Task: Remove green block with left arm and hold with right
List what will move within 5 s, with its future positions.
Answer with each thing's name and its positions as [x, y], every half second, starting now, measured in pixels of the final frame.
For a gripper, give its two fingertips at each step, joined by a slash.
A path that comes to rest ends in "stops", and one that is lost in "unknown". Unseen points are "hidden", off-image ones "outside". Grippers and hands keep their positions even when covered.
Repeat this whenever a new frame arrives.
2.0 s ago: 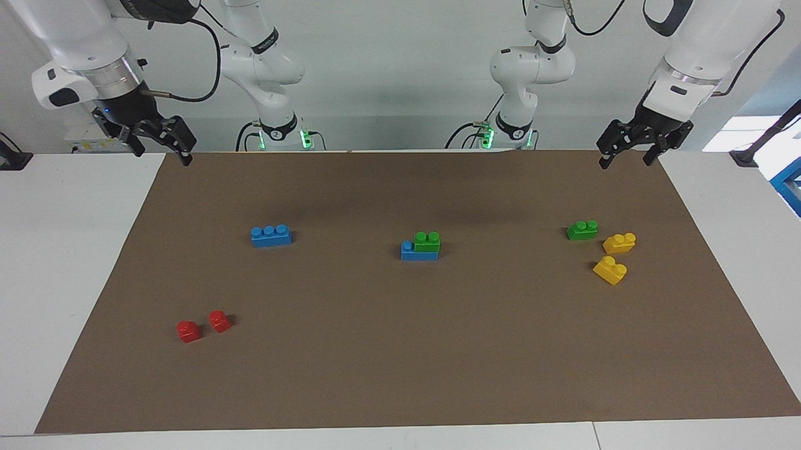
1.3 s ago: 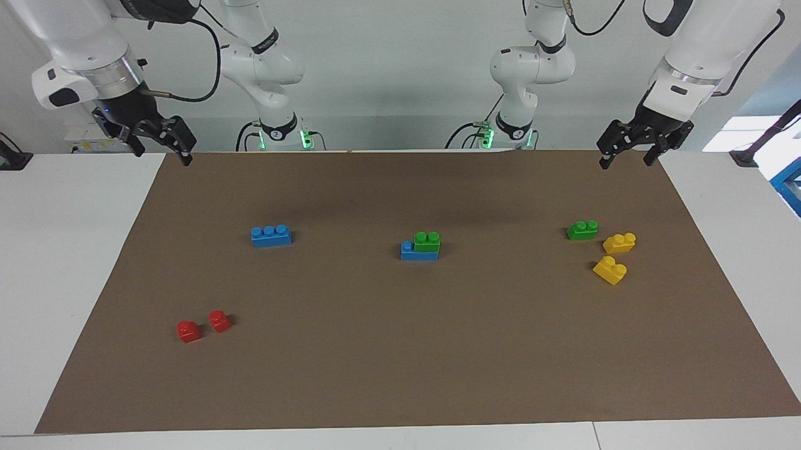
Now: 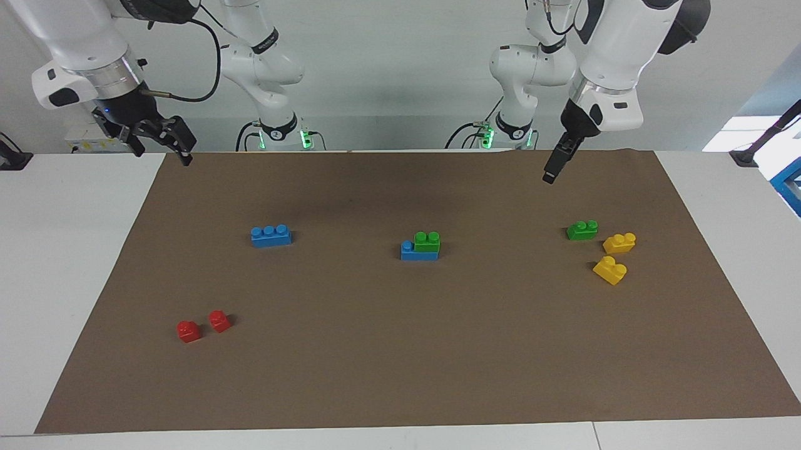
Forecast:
robot's left gripper: [551, 180]/[568, 156] [503, 182]/[502, 155] [457, 192]/[453, 165] [439, 218]/[434, 191] [439, 228]/[433, 200] [441, 235]/[434, 208] [439, 247]/[432, 220] [439, 254]/[432, 227] stops
robot's right gripper: [142, 153]/[187, 162] [142, 153]/[187, 162] [142, 153]/[187, 162] [142, 153]/[187, 162] [142, 153]/[187, 162] [142, 153]/[187, 162] [133, 152]/[174, 163] [208, 154]/[216, 181] [282, 176]/[280, 208] [327, 204]/[326, 237] [355, 215]/[353, 246]

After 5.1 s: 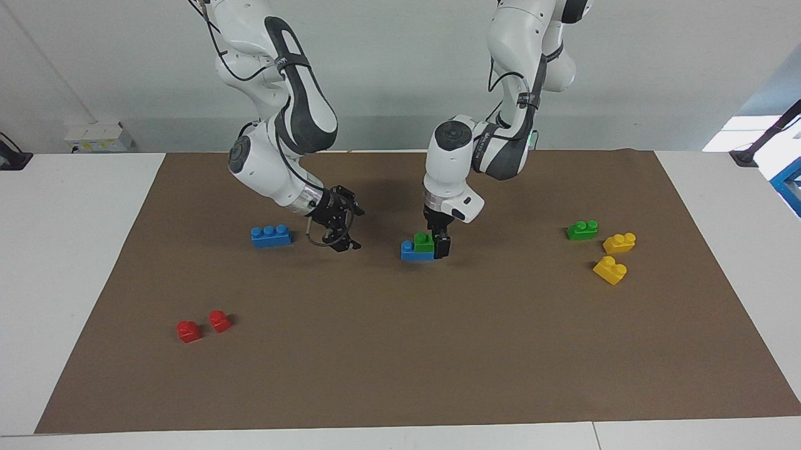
robot's right gripper: [361, 216]/[358, 246] [373, 226]/[369, 256] [389, 232]/[384, 261] [398, 234]/[393, 261] [404, 232]/[401, 259] [406, 231]/[404, 257] [410, 233]/[408, 255] [413, 241]/[412, 251] stops

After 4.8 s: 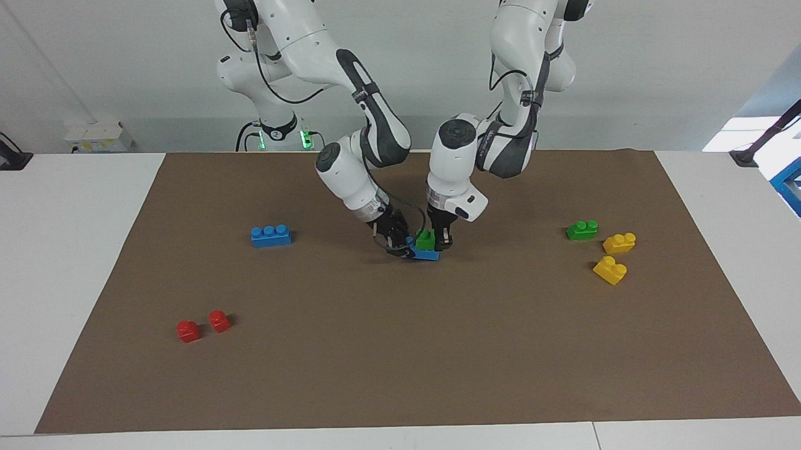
green block: [429, 240] [444, 234] [505, 240] [550, 245] [564, 245] [561, 252] stops
long blue block: [422, 250] [422, 245] [422, 244] [421, 244] [421, 243] [419, 243] [419, 243] [419, 243] [419, 243] [397, 245] [359, 241]
robot's left gripper: [439, 250]/[436, 239] [457, 241]/[453, 230] [515, 251]/[513, 239] [565, 259]/[566, 248] [575, 259]/[579, 250] [567, 266]/[573, 258] [564, 269]/[577, 257] [568, 267]/[589, 249] [587, 247]/[615, 232] [603, 206]/[638, 197] [610, 160]/[649, 153]
robot's right gripper: [413, 246]/[412, 256] [414, 243]/[414, 253] [414, 243]/[414, 252] [413, 243]/[414, 252] [412, 243]/[413, 252] [411, 243]/[412, 252] [410, 242]/[412, 251] [410, 242]/[412, 251] [410, 242]/[411, 251] [393, 245]/[394, 255] [353, 240]/[354, 251]

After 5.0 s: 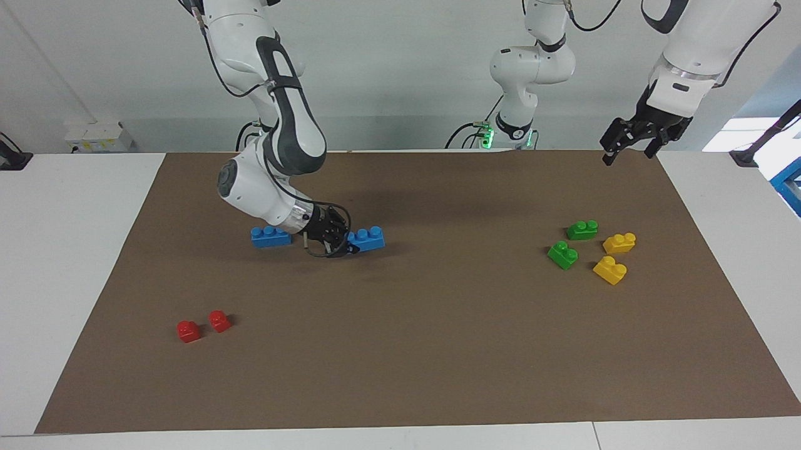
long blue block: [364, 240] [304, 248] [265, 259] [266, 271] [275, 279] stops
robot's left gripper: [610, 162]/[649, 155] [611, 140]/[652, 134] [612, 133]/[653, 127] [612, 133]/[653, 128] [611, 146]/[652, 140] stops
robot's right gripper: [356, 240]/[358, 251] [287, 248]/[288, 260] [255, 260]/[256, 271] [254, 273]/[256, 284] [266, 279]/[267, 290] [272, 271]/[276, 291] [261, 238]/[271, 264] [244, 207]/[269, 224] [221, 169]/[257, 177] [202, 131]/[242, 137] [191, 139]/[230, 148]

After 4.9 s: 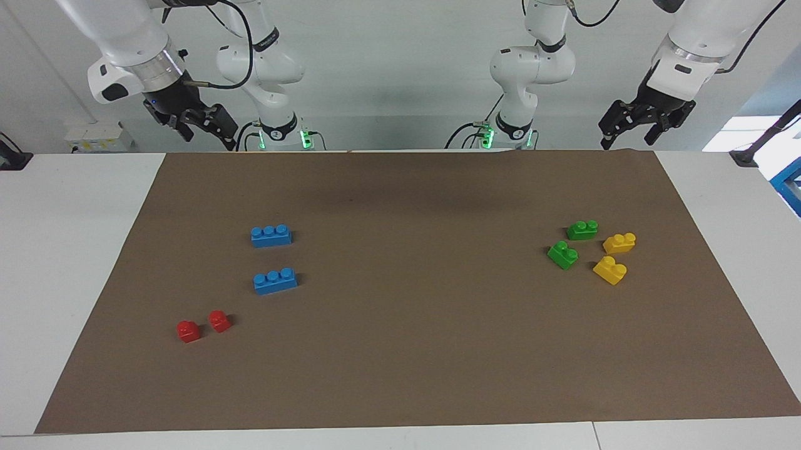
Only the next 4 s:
robot's right gripper: [192, 138]/[231, 146] [183, 137]/[223, 146] [181, 139]/[220, 149] [175, 138]/[215, 148] [166, 137]/[206, 148] stops

